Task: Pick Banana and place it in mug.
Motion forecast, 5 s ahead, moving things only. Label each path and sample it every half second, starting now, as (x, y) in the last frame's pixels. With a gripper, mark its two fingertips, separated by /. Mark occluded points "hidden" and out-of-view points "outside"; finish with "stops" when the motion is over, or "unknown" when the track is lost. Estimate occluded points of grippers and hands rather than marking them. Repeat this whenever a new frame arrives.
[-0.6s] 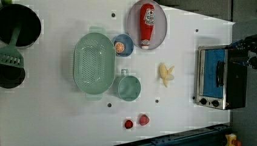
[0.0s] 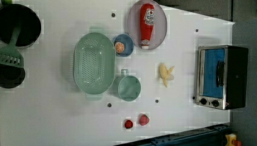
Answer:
peeled toy banana: (166, 74) (166, 74) (166, 74) (166, 74) (164, 75) (164, 74) (168, 75) (192, 75) (212, 75) (182, 82) (152, 88)
black robot gripper: outside outside outside (170, 74)/(181, 80) (162, 78)/(167, 81) (160, 78)/(162, 80) (165, 80)/(167, 81) (187, 81)/(190, 83) (205, 82)/(209, 84) (176, 88)/(179, 91) (146, 95)/(150, 97)

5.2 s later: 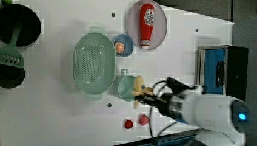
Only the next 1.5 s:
peeled toy banana: (140, 90) (130, 89) (127, 89) (126, 89)
black robot gripper: (135, 97)/(138, 100) (130, 94)/(141, 101) (141, 88)/(155, 98) (158, 82)/(173, 95)

